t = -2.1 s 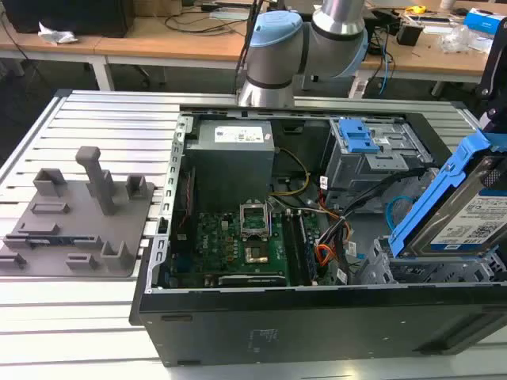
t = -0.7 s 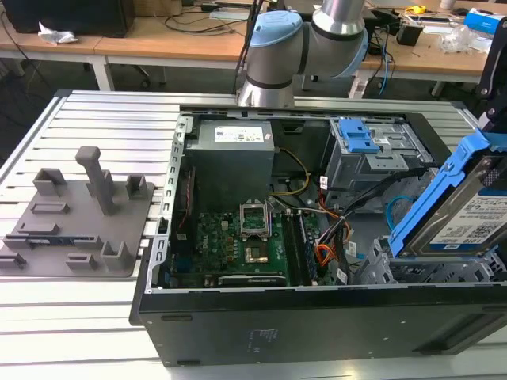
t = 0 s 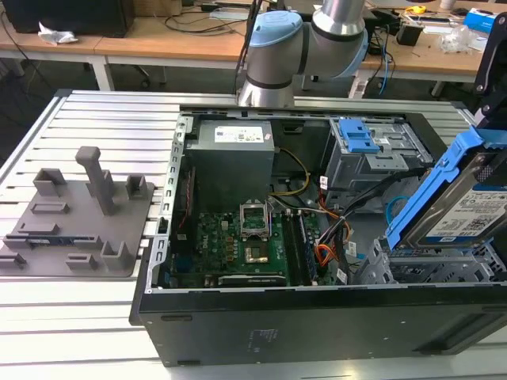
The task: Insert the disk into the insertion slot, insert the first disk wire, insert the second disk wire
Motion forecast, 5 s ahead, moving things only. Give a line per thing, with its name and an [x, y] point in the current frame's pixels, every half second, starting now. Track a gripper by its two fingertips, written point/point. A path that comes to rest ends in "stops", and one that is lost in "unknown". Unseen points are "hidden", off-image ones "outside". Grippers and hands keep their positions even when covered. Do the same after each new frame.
hard disk in blue caddy: [463, 198] [465, 199] [467, 199] [467, 199] [462, 196] [458, 192] [457, 193] [454, 196] [452, 199] [450, 202] [449, 205]
gripper: [470, 154]/[486, 176] [471, 155]/[487, 178] [472, 157]/[489, 179] [472, 157]/[489, 179] [469, 154]/[485, 176] [465, 150]/[480, 171] [463, 152]/[478, 173] [460, 156]/[475, 177] [458, 160]/[472, 181] [457, 163]/[471, 184] [456, 166]/[470, 187]

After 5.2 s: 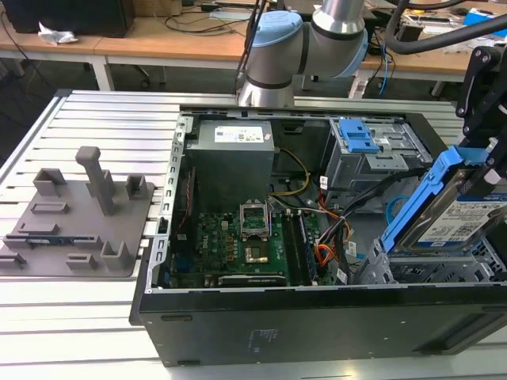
hard disk in blue caddy: [448, 207] [444, 212] [440, 218] [436, 224] [431, 233] [426, 243] [421, 252] [417, 260] stops
gripper: [455, 167]/[469, 188] [452, 172]/[465, 193] [446, 180]/[459, 200] [441, 187]/[453, 208] [436, 195]/[447, 216] [432, 193]/[448, 224] [431, 190]/[450, 226] [431, 190]/[450, 226] [431, 191]/[450, 226] [431, 191]/[451, 226] [443, 191]/[463, 227]

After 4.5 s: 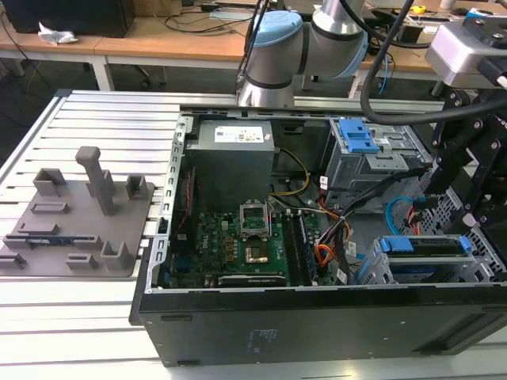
gripper: [431, 191]/[451, 226] [443, 191]/[463, 227] [446, 195]/[464, 230] [442, 194]/[464, 224] [443, 192]/[463, 211] [451, 192]/[467, 206] [459, 191]/[476, 204] [455, 195]/[470, 208] [447, 190]/[460, 202] [436, 180]/[448, 190] [430, 183]/[441, 194]

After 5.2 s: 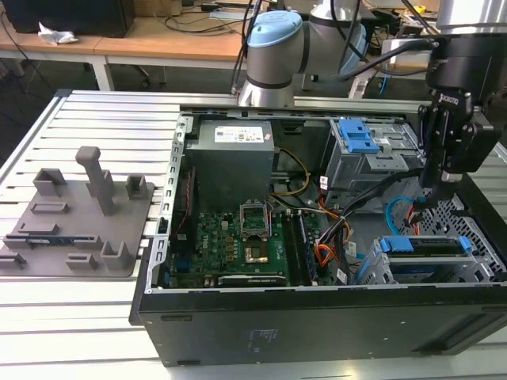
gripper: [428, 185]/[439, 196] [425, 190]/[437, 200] [417, 190]/[429, 200] stops

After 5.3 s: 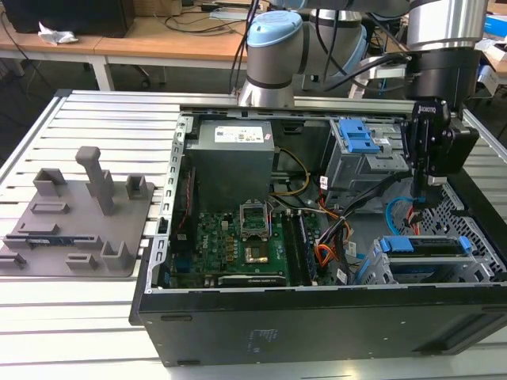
gripper: [418, 193]/[429, 201] [420, 195]/[429, 201] [423, 198]/[426, 200] [423, 199]/[426, 200] [426, 200]/[429, 201] [430, 205]/[433, 207] [432, 210]/[435, 212] [431, 213]/[435, 216] [423, 206]/[426, 209] [425, 200]/[427, 203] [426, 199]/[429, 202]

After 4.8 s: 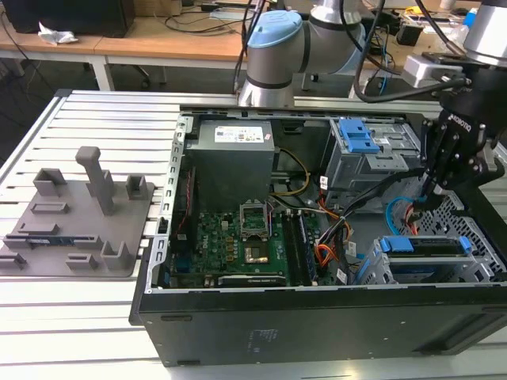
red and orange power cable with black connector: [415, 214] [417, 217] [418, 219] [418, 219] [418, 219] [418, 219] [419, 220] [419, 220] [420, 221] [422, 222] [425, 225]
gripper: [425, 199]/[427, 202] [429, 202]/[432, 206] [434, 211]/[437, 215] [434, 212]/[437, 216] [434, 212]/[437, 217] [434, 212]/[437, 216] [435, 212]/[437, 217] [435, 213]/[437, 218] [437, 215]/[439, 220] [440, 218]/[442, 222] [442, 222]/[444, 226]

